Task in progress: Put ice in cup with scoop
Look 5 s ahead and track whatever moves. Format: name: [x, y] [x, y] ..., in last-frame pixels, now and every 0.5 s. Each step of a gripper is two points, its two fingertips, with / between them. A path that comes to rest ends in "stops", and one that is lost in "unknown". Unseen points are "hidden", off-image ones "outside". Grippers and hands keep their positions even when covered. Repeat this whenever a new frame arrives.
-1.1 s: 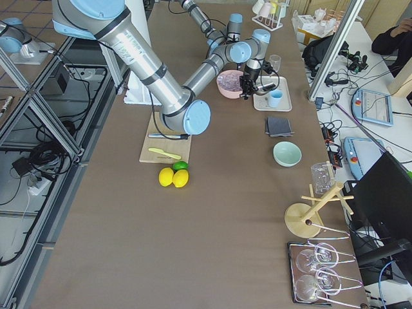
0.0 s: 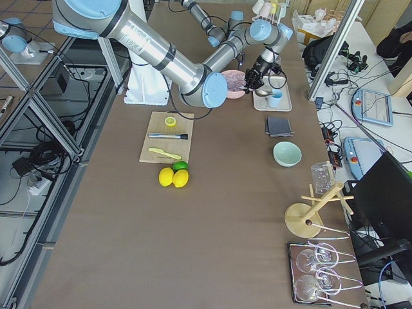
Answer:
metal scoop: [259, 92] [258, 90] [256, 87] [256, 85] [257, 84] [253, 105] [249, 127] [246, 145] [242, 157] [239, 168] [237, 175]
robot's left gripper: [239, 70]/[226, 69] [247, 59]/[234, 60] [250, 50]/[239, 52] [259, 42]/[248, 48] [259, 34]/[249, 40] [257, 22]/[248, 29] [253, 15]/[246, 22] [238, 7]/[235, 12] outside/[225, 1] stops
robot's right gripper: [243, 91]/[245, 94] [238, 86]/[240, 89] [239, 85]/[241, 87] [240, 84]/[242, 86] [242, 82]/[244, 85] [237, 97]/[239, 100] [227, 126]/[228, 129] [216, 147]/[216, 151] [213, 158]/[213, 162] [212, 166]/[212, 170] [212, 170]/[211, 174]

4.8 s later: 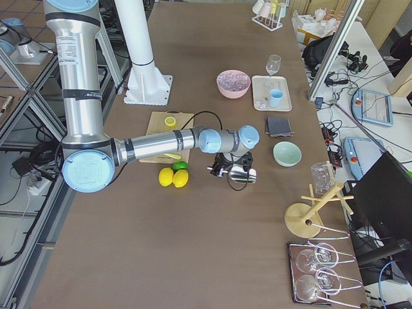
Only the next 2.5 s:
robot's right gripper: [212, 169]/[212, 173] [210, 171]/[210, 175] [210, 167]/[209, 177] [221, 154]/[221, 170] [241, 157]/[243, 175] [229, 179]/[230, 202]

